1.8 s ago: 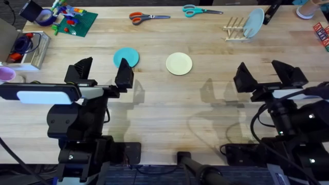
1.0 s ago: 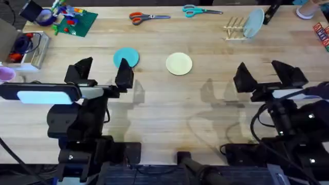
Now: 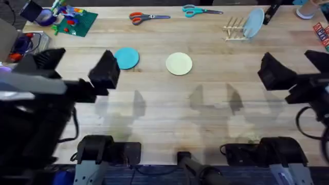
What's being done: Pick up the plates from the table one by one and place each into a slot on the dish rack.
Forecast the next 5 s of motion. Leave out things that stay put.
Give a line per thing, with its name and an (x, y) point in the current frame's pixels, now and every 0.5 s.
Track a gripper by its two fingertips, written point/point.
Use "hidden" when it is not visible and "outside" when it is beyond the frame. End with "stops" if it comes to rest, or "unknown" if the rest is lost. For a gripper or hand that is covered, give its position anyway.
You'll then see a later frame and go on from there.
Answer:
robot's left gripper: (63, 48)/(104, 50) (62, 26)/(103, 25) (80, 24)/(116, 21) (99, 24)/(100, 24) (111, 26)/(111, 26) (131, 29)/(131, 29) (145, 32)/(145, 32) (152, 49)/(152, 49) (167, 49)/(167, 49) (170, 53)/(170, 53) (170, 56)/(170, 55)
robot's right gripper: (270, 54)/(308, 53) (268, 46)/(305, 45) (263, 44)/(299, 42) stops

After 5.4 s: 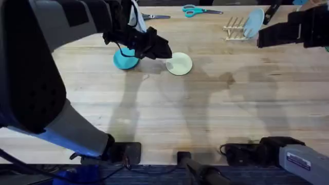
robot's left gripper: (170, 55)/(170, 55) (170, 56)/(170, 56) (170, 54)/(170, 54) (169, 61)/(169, 61) stops
robot's right gripper: (262, 43)/(298, 40) (262, 43)/(297, 40) (262, 43)/(297, 40) (262, 43)/(298, 40) (262, 43)/(297, 40) (235, 44)/(260, 48) (211, 53)/(227, 62) (188, 55)/(203, 62) (182, 53)/(197, 61) stops

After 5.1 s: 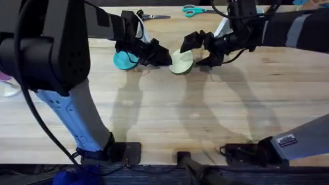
cream plate: (181, 61) (181, 61) (181, 61) (181, 60) (180, 60) (180, 58) (192, 43) (211, 37) (239, 26) (251, 25) (253, 25)
robot's left gripper: (170, 62)/(170, 62) (170, 62)/(170, 62) (170, 62)/(170, 62) (170, 62)/(170, 62) (170, 62)/(170, 62) (165, 56)/(165, 56) (152, 48)/(152, 48) (136, 46)/(136, 46) (127, 50)/(127, 50) (115, 50)/(140, 50) (112, 50)/(143, 51)
robot's right gripper: (183, 52)/(197, 62) (182, 52)/(196, 63) (179, 54)/(194, 63) (186, 58)/(188, 60) (187, 59)/(187, 59) (187, 59)/(187, 59) (198, 41)/(198, 41) (220, 35)/(220, 35) (249, 20)/(249, 20) (263, 22)/(263, 22) (263, 22)/(263, 22)

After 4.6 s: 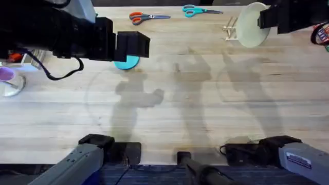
cream plate: (253, 25) (253, 25) (253, 25) (253, 27) (254, 27) (269, 15) (278, 10) (278, 6) (274, 6) (271, 5) (266, 5)
robot's left gripper: (113, 50)/(143, 51) (112, 50)/(143, 51) (110, 73)/(140, 74) (104, 96)/(136, 97) stops
robot's right gripper: (263, 22)/(263, 22) (263, 22)/(263, 22) (263, 22)/(263, 22) (263, 24)/(263, 24) (264, 23)/(264, 23) (281, 10)/(281, 10) (289, 5)/(289, 5) outside outside outside outside

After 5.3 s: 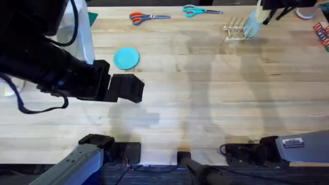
cream plate: (263, 6) (260, 9) (258, 12) (255, 16) (252, 20) (251, 22) (249, 23) stops
robot's right gripper: (272, 1)/(272, 1) (270, 3)/(270, 3) (266, 6)/(266, 6) (261, 9)/(261, 9) (257, 15)/(257, 15) (254, 17)/(254, 17) (252, 17)/(255, 17) (252, 15)/(256, 14) outside outside outside

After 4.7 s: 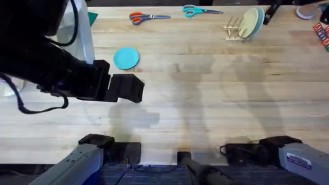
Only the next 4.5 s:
robot's left gripper: (104, 96)/(136, 97) (104, 96)/(136, 97) (104, 96)/(136, 97) (104, 96)/(136, 97) (104, 96)/(135, 96) (110, 73)/(138, 71) (125, 67)/(126, 67) (118, 58)/(118, 58) (118, 50)/(118, 50) (115, 50)/(115, 50)
robot's right gripper: outside outside (253, 1)/outside stops

